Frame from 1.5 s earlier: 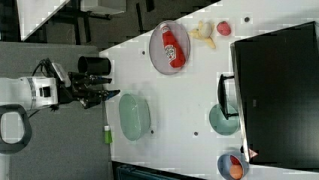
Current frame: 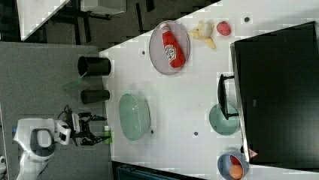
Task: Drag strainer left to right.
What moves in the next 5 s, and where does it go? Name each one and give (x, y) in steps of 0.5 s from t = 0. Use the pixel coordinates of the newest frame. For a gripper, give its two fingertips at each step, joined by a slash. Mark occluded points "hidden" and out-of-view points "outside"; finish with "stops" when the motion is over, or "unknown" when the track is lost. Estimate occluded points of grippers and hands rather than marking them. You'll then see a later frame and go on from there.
green oval strainer: (134, 117) (134, 116) (135, 116) (136, 115) (137, 113) (140, 115) (149, 113) (158, 111) (167, 108) (177, 107) (187, 107)
black robot gripper: (107, 119)/(110, 137) (119, 112)/(122, 131) (131, 106)/(134, 124) (138, 101)/(140, 121) (140, 100)/(141, 120) (143, 104)/(145, 123) (153, 101)/(155, 122) (163, 97)/(165, 120) (172, 94)/(174, 116) (184, 92)/(185, 115) (195, 92)/(197, 116)

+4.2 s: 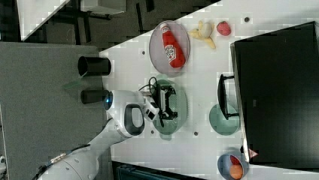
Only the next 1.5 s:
green oval strainer: (169, 107) (180, 107) (188, 107) (191, 109)
black robot gripper: (175, 92)/(177, 115) (187, 92)/(189, 115) (197, 93)/(198, 116) (203, 97)/(202, 119)

